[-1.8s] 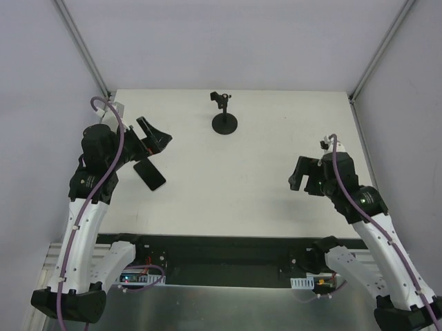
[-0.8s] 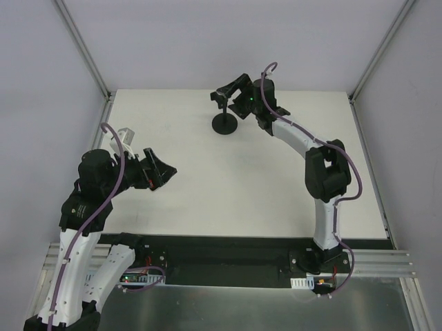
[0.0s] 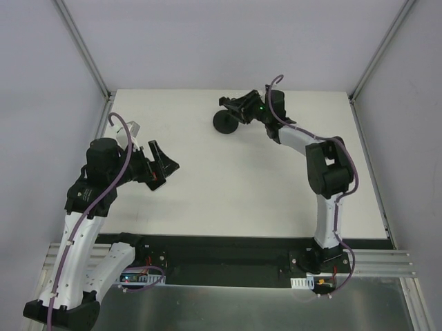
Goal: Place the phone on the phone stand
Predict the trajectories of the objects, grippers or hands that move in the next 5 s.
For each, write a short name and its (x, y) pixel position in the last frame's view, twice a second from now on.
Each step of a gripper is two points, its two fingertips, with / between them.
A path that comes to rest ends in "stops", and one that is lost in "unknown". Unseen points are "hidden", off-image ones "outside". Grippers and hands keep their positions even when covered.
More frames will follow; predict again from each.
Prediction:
black smartphone: (150, 174) (150, 174) (150, 174) (150, 174) (150, 174) (150, 174) (150, 175) (153, 175) (180, 144) (203, 140) (211, 139)
black phone stand with round base: (227, 116) (241, 148) (249, 166) stops
robot's left gripper: (158, 167)/(179, 164) (166, 166)/(186, 156) (165, 169)/(184, 155) (141, 180)/(162, 167) (134, 174)/(155, 164) (137, 175)/(157, 164) (141, 175)/(152, 167) (142, 175)/(155, 167) (172, 139)/(187, 132) (200, 134)/(216, 131) (205, 132)/(222, 130)
robot's right gripper: (226, 104)/(228, 110) (247, 152)/(250, 157) (248, 152)/(248, 157) (252, 153)/(258, 160) (259, 164)/(268, 170) (262, 167)/(273, 173) (266, 168)/(279, 176) (267, 161)/(281, 169) (236, 148)/(252, 144) (212, 160)/(223, 155) (211, 153)/(214, 152)

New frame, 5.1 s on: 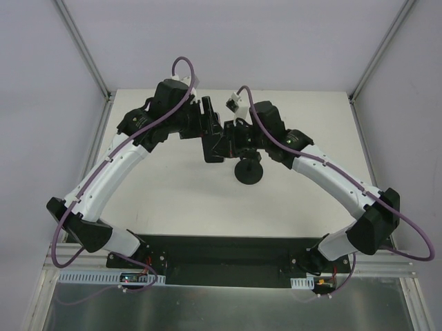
black smartphone: (212, 139) (231, 137) (233, 139) (231, 138) (199, 141) (199, 147) (200, 149) (201, 151) (202, 158) (204, 169) (208, 174)
black phone stand with round base: (249, 165) (249, 165) (249, 165) (249, 165) (249, 165) (248, 165) (246, 165) (246, 165) (246, 165) (246, 166) (239, 177)
robot's left gripper: (205, 132)/(222, 130) (212, 126)/(222, 128) (236, 125)/(236, 126) (235, 124)/(236, 124) (197, 129)/(198, 129) (199, 135)/(201, 135) (202, 137)/(203, 137) (203, 138)/(204, 138) (206, 145)/(207, 145) (209, 156)/(210, 156) (211, 164)/(211, 165)
robot's right gripper: (212, 152)/(212, 152) (231, 153)/(232, 153) (231, 156)/(231, 155) (231, 157)/(240, 150) (254, 158)/(270, 158) (258, 155)/(272, 159) (248, 151)/(263, 159) (241, 147)/(254, 156) (240, 155)/(247, 160) (239, 157)/(244, 159) (241, 176)/(245, 177)

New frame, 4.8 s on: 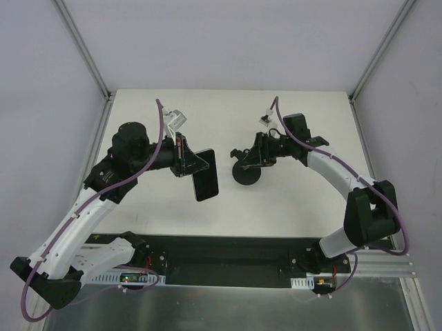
black smartphone: (205, 175) (211, 173) (214, 173) (209, 173) (199, 173) (203, 176) (209, 182) (209, 183) (213, 186) (225, 193) (238, 193)
black phone stand with round base: (246, 167) (232, 187) (225, 198) (224, 196) (224, 196) (223, 196) (221, 196) (220, 196) (220, 196) (220, 199) (222, 201)
robot's left gripper: (209, 163)/(209, 164) (216, 158)/(217, 159) (220, 160)/(221, 161) (213, 162)/(214, 162) (201, 161)/(202, 161) (202, 163)/(202, 164) (216, 173)/(217, 174) (210, 172)/(211, 173) (215, 177)/(216, 178) (232, 187)/(231, 189) (245, 187)/(244, 188)
robot's right gripper: (241, 165)/(245, 166) (233, 189)/(236, 189) (232, 189)/(234, 188) (230, 189)/(242, 183) (234, 191)/(247, 185) (236, 185)/(237, 184) (232, 185)/(235, 184) (232, 191)/(237, 188) (233, 186)/(234, 185) (235, 182)/(236, 182) (233, 186)/(233, 185)

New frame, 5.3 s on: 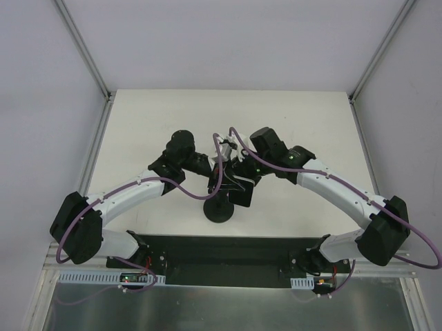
black smartphone: (242, 191) (238, 192) (223, 188) (229, 177) (221, 162) (218, 175) (220, 183) (216, 168) (215, 166) (215, 169) (227, 168)
black phone stand with round base: (223, 202) (222, 203) (220, 197) (226, 193) (217, 177) (216, 184) (215, 189) (211, 181) (212, 181) (215, 182) (239, 187)
robot's left gripper: (247, 187)/(246, 188) (242, 187)/(241, 188) (225, 179)/(226, 180) (227, 170)/(228, 172) (219, 155)/(221, 156) (221, 170)/(222, 171) (219, 177)/(226, 192) (194, 170)/(206, 190) (186, 174)/(198, 192) (187, 176)/(198, 194) (191, 177)/(202, 195)
robot's right gripper: (233, 185)/(234, 185) (233, 186)/(233, 185) (232, 183)/(232, 183) (242, 182)/(242, 182) (222, 201)/(240, 193) (228, 213)/(243, 196) (224, 195)/(234, 174) (219, 176)/(228, 155) (218, 168)/(222, 147) (213, 165)/(213, 162) (243, 156)/(244, 155)

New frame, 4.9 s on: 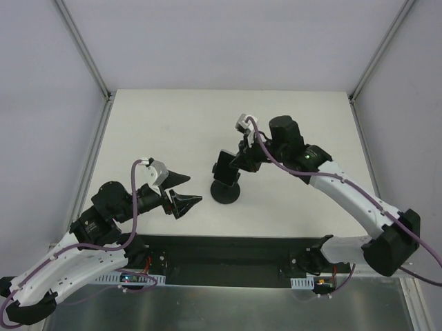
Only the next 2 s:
black phone stand with round base: (225, 185) (317, 201) (360, 209) stops
robot's left gripper: (191, 177)/(202, 195) (199, 178)/(210, 196) (207, 179)/(216, 198) (210, 179)/(218, 198) (205, 168)/(220, 181)
robot's right gripper: (231, 162)/(232, 161) (346, 162)/(348, 162) (374, 180)/(376, 181) (362, 169)/(389, 187) (320, 143)/(354, 146)

